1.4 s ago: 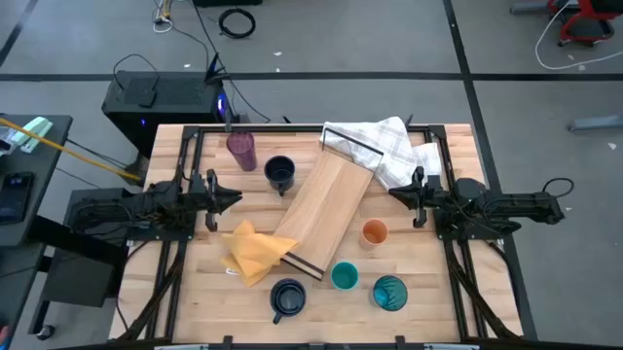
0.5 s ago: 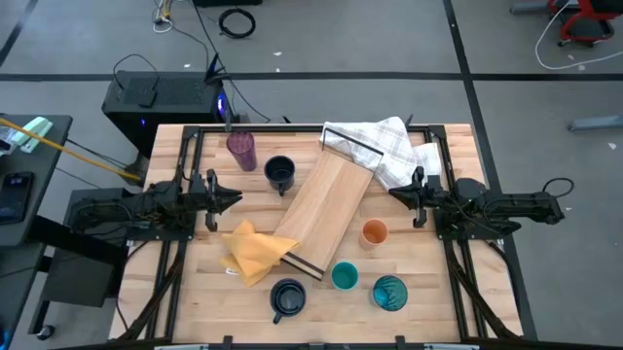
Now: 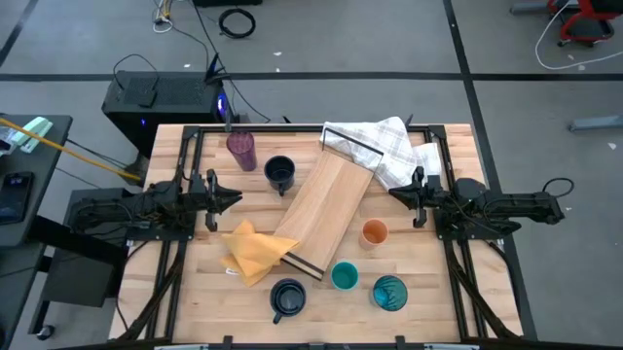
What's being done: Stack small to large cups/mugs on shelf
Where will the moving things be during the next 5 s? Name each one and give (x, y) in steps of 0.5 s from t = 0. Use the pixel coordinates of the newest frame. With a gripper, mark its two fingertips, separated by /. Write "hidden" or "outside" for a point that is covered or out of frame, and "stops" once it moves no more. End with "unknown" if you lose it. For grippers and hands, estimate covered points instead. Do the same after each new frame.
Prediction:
robot's left gripper: (242, 193)/(243, 197) (242, 193)/(243, 196) (242, 193)/(243, 196) (242, 193)/(243, 196) (242, 193)/(243, 197) (242, 193)/(243, 197) (242, 193)/(243, 196) (242, 193)/(243, 196) (242, 193)/(243, 197) (222, 181)/(221, 185) (231, 161)/(231, 165)
robot's right gripper: (388, 191)/(389, 190) (388, 191)/(389, 190) (388, 191)/(389, 190) (388, 191)/(389, 190) (389, 191)/(389, 190) (388, 191)/(389, 190) (388, 191)/(388, 190) (389, 191)/(389, 190) (388, 191)/(389, 190) (389, 190)/(389, 189) (400, 180)/(399, 179)

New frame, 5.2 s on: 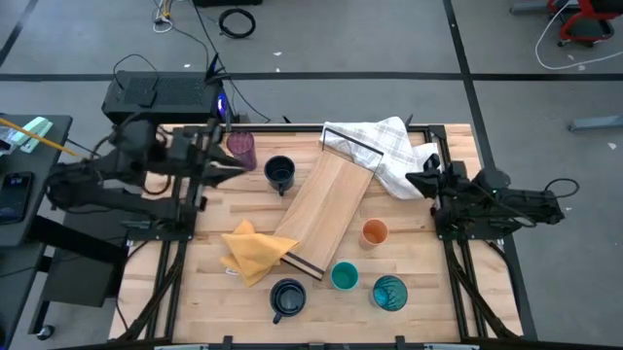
robot's left gripper: (251, 165)/(249, 169) (322, 199)/(321, 202) (319, 192)/(319, 193) (319, 167)/(319, 167) (273, 107)/(273, 108) (260, 139)/(260, 140) (273, 141)/(273, 142) (252, 126)/(252, 126) (255, 116)/(255, 116) (263, 110)/(263, 111) (273, 112)/(273, 112)
robot's right gripper: (406, 175)/(406, 174) (412, 171)/(412, 169) (413, 170)/(412, 169) (413, 172)/(412, 170) (404, 175)/(403, 175) (404, 172)/(403, 171) (404, 170)/(404, 169) (407, 160)/(407, 159) stops

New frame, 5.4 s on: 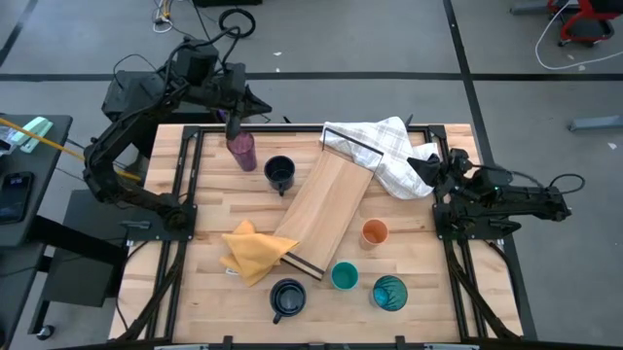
robot's left gripper: (272, 109)/(272, 109) (274, 110)/(274, 111) (272, 140)/(272, 141) (252, 142)/(256, 147) (248, 141)/(255, 150) (248, 141)/(257, 149) (251, 134)/(260, 142) (250, 136)/(260, 142) (241, 149)/(250, 154) (247, 148)/(253, 152) (250, 149)/(250, 150)
robot's right gripper: (407, 159)/(407, 159) (405, 161)/(405, 161) (401, 170)/(401, 169) stops

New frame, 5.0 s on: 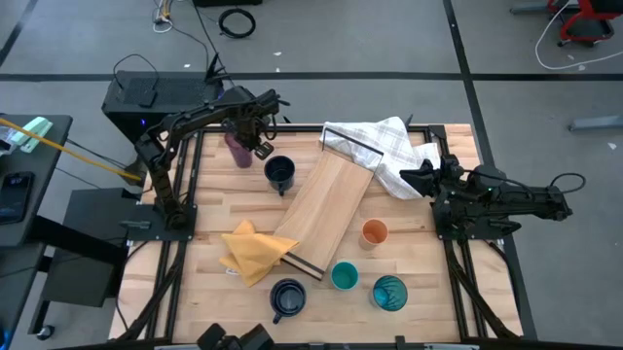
purple plastic tumbler: (239, 149) (261, 118) (304, 121) (312, 138) (318, 153) (318, 154) (318, 156) (317, 156) (320, 160) stops
robot's left gripper: (250, 149)/(250, 150) (266, 122)/(266, 122) (297, 124)/(297, 124) (312, 154)/(312, 154) (312, 156)/(312, 156) (315, 158)/(315, 158) (317, 160)/(317, 160) (312, 161)/(312, 161) (315, 169)/(315, 169) stops

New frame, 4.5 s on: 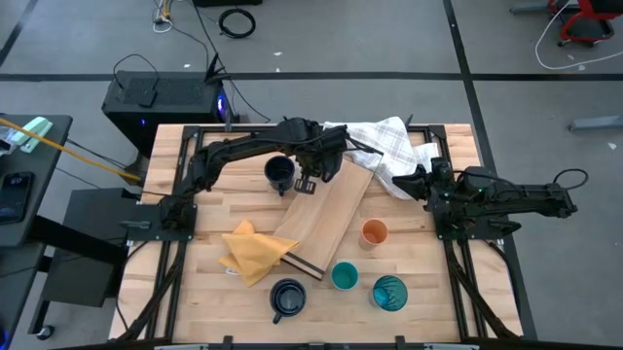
robot's left gripper: (318, 170)/(318, 170) (318, 167)/(318, 167) (317, 172)/(317, 172) (318, 175)/(318, 175) (318, 175)/(318, 176) (321, 170)/(319, 178) (322, 163)/(318, 177) (326, 162)/(322, 175) (326, 156)/(323, 170) (328, 159)/(324, 174) (328, 153)/(325, 170)

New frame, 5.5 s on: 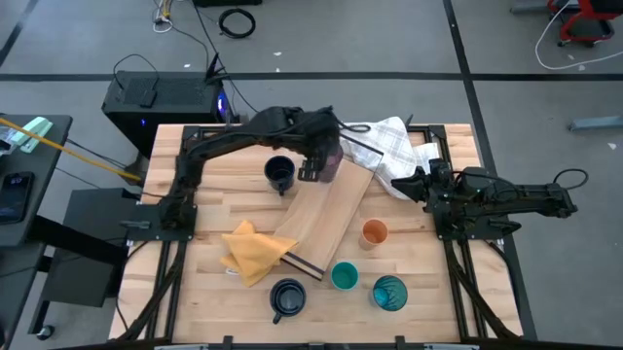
robot's left gripper: (325, 142)/(323, 161) (290, 146)/(292, 165) (294, 160)/(296, 179) (323, 172)/(322, 194) (278, 125)/(282, 148) (247, 113)/(253, 135) (239, 101)/(246, 121) (184, 95)/(188, 112) (227, 140)/(226, 157) (222, 141)/(224, 153) (218, 140)/(221, 152)
robot's right gripper: (391, 184)/(390, 181) (392, 183)/(391, 181) (411, 170)/(409, 167) (398, 183)/(395, 178) (402, 191)/(399, 186) (387, 213)/(386, 206) (373, 224)/(373, 215) (375, 215)/(375, 207) (374, 211)/(374, 203) (382, 219)/(382, 211) (378, 226)/(378, 218)

